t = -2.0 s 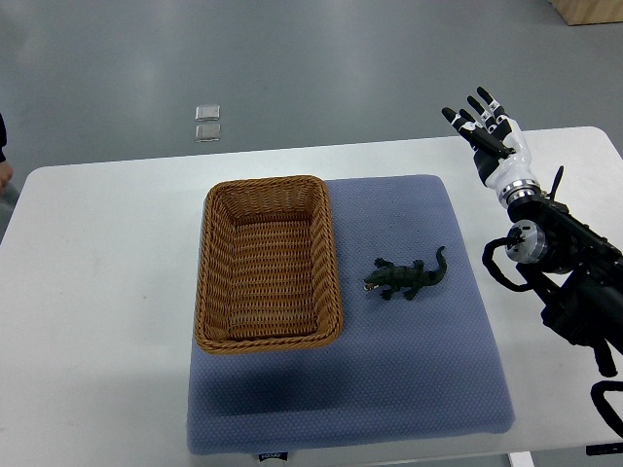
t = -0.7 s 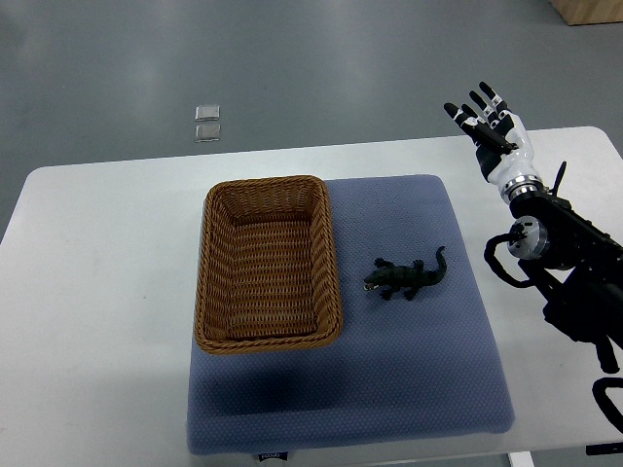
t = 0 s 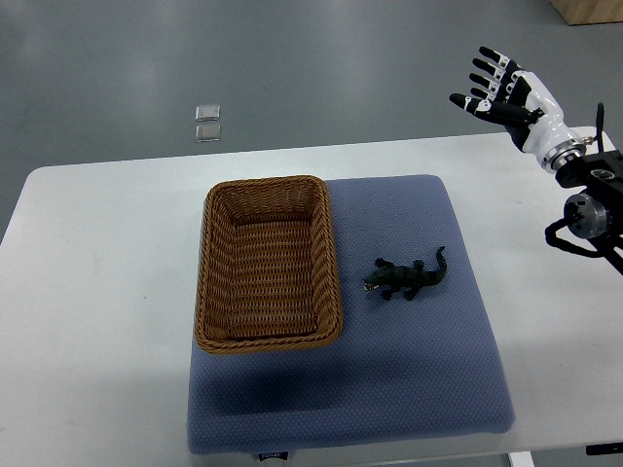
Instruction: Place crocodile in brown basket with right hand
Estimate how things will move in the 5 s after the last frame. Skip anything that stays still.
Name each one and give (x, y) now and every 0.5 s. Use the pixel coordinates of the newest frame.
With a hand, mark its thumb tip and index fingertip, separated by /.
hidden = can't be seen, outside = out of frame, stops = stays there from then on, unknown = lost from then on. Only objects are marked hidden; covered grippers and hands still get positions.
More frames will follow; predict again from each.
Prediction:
right robot hand: (452, 97)/(482, 50) (407, 166)/(376, 88) (422, 254)/(357, 203) (426, 280)/(366, 232) (430, 292)/(372, 247) (429, 290)/(376, 257) (428, 289)/(382, 264) (429, 291)/(384, 268) (430, 282)/(389, 263) (428, 271)/(397, 259) (429, 276)/(398, 263)

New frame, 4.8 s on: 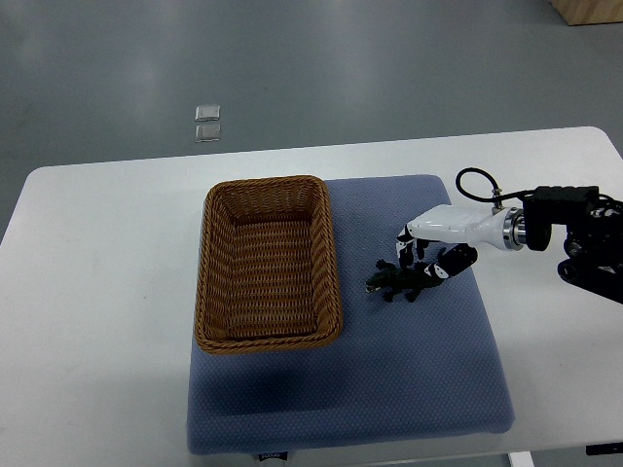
dark green toy crocodile: (408, 278) (408, 279) (408, 279) (408, 282) (408, 287) (410, 276) (411, 258) (346, 247) (270, 238) (264, 253) (270, 270)
right robot hand: (426, 271)/(402, 265) (433, 283)/(391, 261) (436, 291)/(388, 262) (436, 293)/(393, 269) (434, 296)/(395, 274) (437, 286)/(399, 265) (438, 268)/(401, 248) (377, 256)/(336, 234) (304, 245)/(259, 220) (296, 260)/(253, 236) (301, 269)/(252, 241)

